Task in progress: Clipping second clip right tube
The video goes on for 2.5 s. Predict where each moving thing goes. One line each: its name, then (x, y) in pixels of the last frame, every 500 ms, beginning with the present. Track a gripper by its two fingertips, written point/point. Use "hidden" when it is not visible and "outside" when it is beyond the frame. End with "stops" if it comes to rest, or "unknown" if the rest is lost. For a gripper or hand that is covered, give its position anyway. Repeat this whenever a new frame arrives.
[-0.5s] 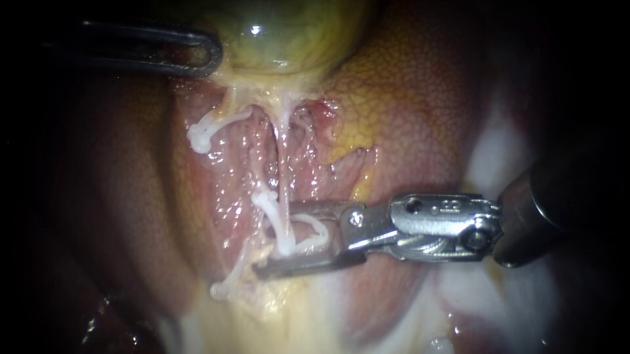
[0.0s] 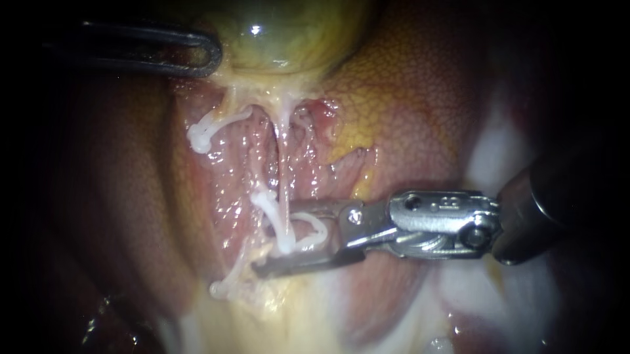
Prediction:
white surgical clip: (292, 233) (296, 211) (296, 202) (295, 201) (288, 205) (279, 209)
white surgical clip: (275, 220) (271, 204) (272, 212) (272, 214) (269, 217) (266, 220)
right gripper: (254, 267)/(265, 208) (256, 247)/(267, 188) (256, 236)/(266, 179) (256, 235)/(265, 178) (252, 240)/(252, 188) (246, 247)/(236, 201)

